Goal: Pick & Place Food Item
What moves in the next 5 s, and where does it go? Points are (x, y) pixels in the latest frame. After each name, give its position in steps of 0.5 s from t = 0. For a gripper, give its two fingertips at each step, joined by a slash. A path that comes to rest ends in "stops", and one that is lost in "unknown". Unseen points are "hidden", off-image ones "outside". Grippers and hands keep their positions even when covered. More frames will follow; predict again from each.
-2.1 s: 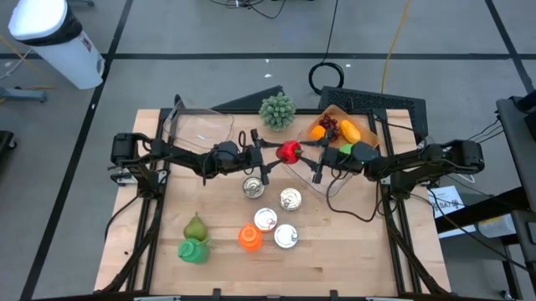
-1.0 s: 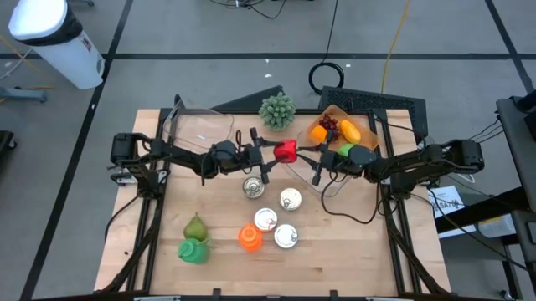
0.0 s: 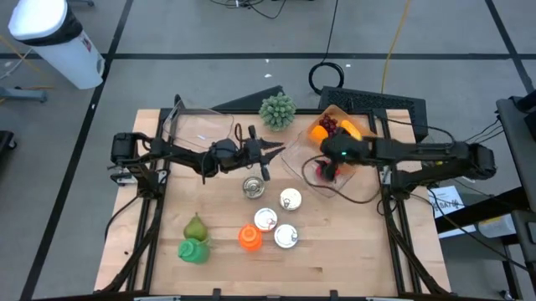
red bell pepper: (327, 171) (326, 172) (326, 173) (329, 153) (332, 141) (336, 135) (343, 136) stops
robot's left gripper: (284, 144)/(286, 148) (281, 138)/(287, 153) (281, 138)/(287, 154) (281, 138)/(287, 154) (281, 139)/(287, 155) (281, 139)/(286, 155) (281, 139)/(286, 155) (260, 146)/(266, 163) (212, 198)/(220, 208) (170, 224)/(184, 232) (193, 210)/(205, 219)
robot's right gripper: (315, 161)/(321, 146) (322, 176)/(328, 159) (325, 181)/(331, 165) (321, 171)/(325, 158) (338, 133)/(349, 123) (332, 135)/(342, 126) (330, 131)/(343, 120) (329, 132)/(338, 119) stops

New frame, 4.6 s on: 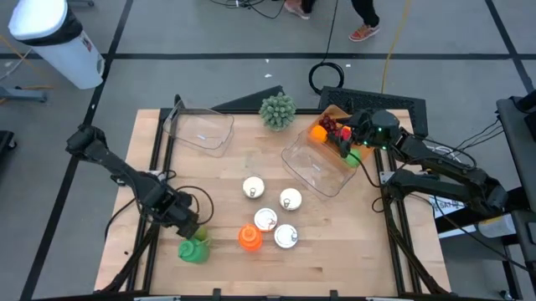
green pear: (195, 229) (201, 223) (197, 222) (187, 225) (186, 222) (195, 216) (211, 201) (215, 198) (211, 205) (205, 217) (204, 216)
robot's left gripper: (170, 224)/(184, 232) (197, 204)/(209, 213) (198, 204)/(209, 213) (180, 216)/(192, 226) (193, 192)/(205, 201) (153, 221)/(170, 228) (201, 199)/(214, 205) (205, 189)/(220, 191) (205, 196)/(221, 198) (198, 210)/(216, 218) (203, 207)/(210, 224)

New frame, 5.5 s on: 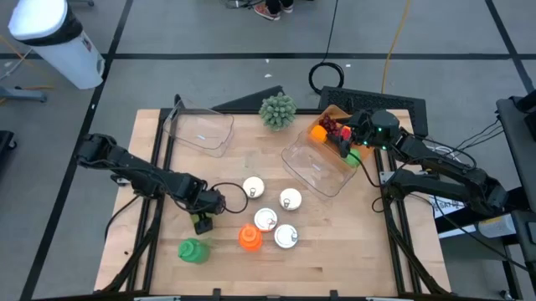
green pear: (201, 217) (202, 214) (215, 199) (237, 178) (260, 164) (282, 150) (291, 144) (291, 144) (290, 147) (315, 130) (334, 127)
robot's left gripper: (201, 208)/(205, 225) (204, 207)/(209, 219) (215, 198)/(220, 210) (242, 163)/(248, 178) (285, 159)/(286, 177) (296, 145)/(294, 163) (293, 133)/(291, 150) (293, 134)/(292, 151) (295, 137)/(294, 161) (276, 120)/(276, 145) (268, 129)/(272, 151)
robot's right gripper: (326, 134)/(335, 120) (326, 134)/(335, 121) (326, 134)/(335, 121) (326, 134)/(335, 121) (321, 147)/(325, 132) (317, 162)/(317, 141) (302, 153)/(307, 133) (293, 158)/(302, 138) (290, 157)/(296, 140) (298, 141)/(306, 126) (341, 128)/(354, 120)

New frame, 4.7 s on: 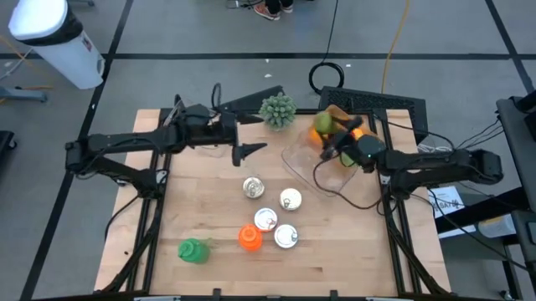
green pear: (326, 123) (340, 130) (354, 138) (359, 140) stops
robot's left gripper: (265, 120)/(268, 144) (270, 132)/(275, 153) (273, 133)/(278, 154) (273, 134)/(278, 154) (272, 138)/(276, 158) (246, 155)/(253, 178) (199, 217)/(212, 231) (186, 235)/(198, 254) (179, 242)/(192, 264) (178, 240)/(193, 261) (179, 240)/(189, 255)
robot's right gripper: (317, 129)/(328, 117) (348, 134)/(362, 128) (349, 136)/(366, 130) (338, 135)/(354, 126) (320, 158)/(323, 141) (319, 161)/(322, 144) (318, 161)/(321, 143) (318, 159)/(321, 145) (315, 165)/(318, 151) (312, 169)/(313, 154) (312, 168)/(313, 154)

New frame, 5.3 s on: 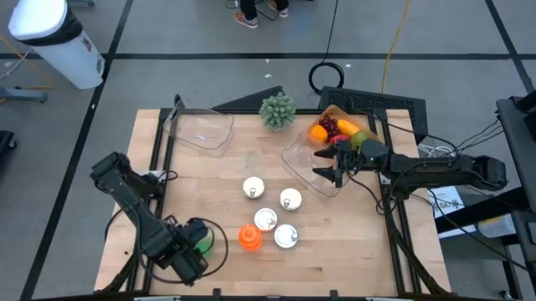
green bottle: (198, 245) (210, 163) (244, 121) (292, 106) (297, 89) (235, 70) (196, 81) (186, 102) (187, 113) (187, 116) (191, 124)
robot's left gripper: (183, 239)/(192, 251) (195, 181)/(204, 192) (206, 121)/(216, 134) (246, 105)/(254, 126) (275, 69)/(283, 85) (216, 50)/(229, 58) (176, 82)/(188, 86) (176, 104)/(187, 108) (174, 111)/(186, 114) (176, 112)/(188, 115) (174, 112)/(191, 116)

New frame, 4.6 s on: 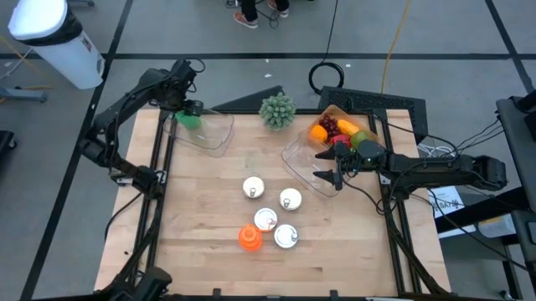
green bottle: (187, 116) (192, 126) (204, 128) (204, 126) stops
orange bottle: (250, 237) (250, 237) (250, 237) (250, 237) (250, 237) (250, 237) (250, 237) (250, 236) (250, 234) (226, 190) (196, 137)
robot's left gripper: (176, 112)/(188, 114) (174, 112)/(191, 116) (172, 105)/(189, 111) (197, 115)/(208, 129) (246, 171)/(247, 194) (250, 204)/(252, 227) (247, 226)/(249, 249) (248, 222)/(250, 245) (249, 218)/(251, 233) (218, 146)/(227, 160) (179, 104)/(193, 109)

